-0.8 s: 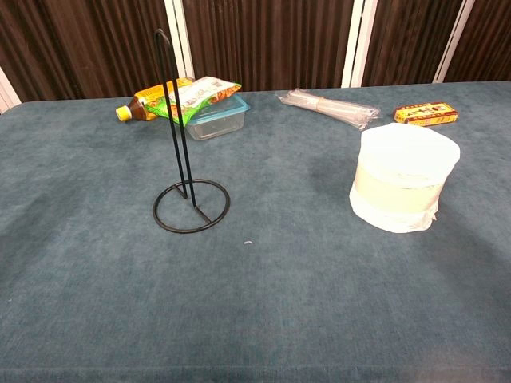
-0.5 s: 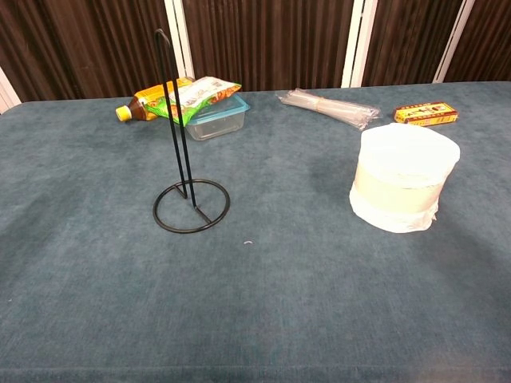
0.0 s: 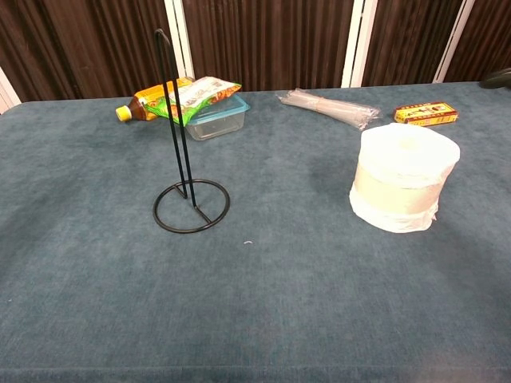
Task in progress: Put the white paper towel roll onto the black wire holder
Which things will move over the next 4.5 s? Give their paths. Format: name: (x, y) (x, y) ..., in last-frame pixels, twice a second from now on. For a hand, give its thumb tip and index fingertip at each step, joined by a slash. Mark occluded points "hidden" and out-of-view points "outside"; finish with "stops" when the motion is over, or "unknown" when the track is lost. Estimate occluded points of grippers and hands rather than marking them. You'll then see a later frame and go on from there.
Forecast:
white paper towel roll: (402, 177) (402, 177) (400, 177) (398, 178) (391, 131) (305, 27) (215, 2) (164, 5) (164, 37) (174, 151)
right robot hand: (509, 166)/(478, 85) (446, 180)/(414, 98) (428, 184)/(397, 107) (413, 184)/(387, 122) (408, 136)/(391, 79) outside outside outside (158, 19)/(164, 0) (187, 15)/(176, 0)

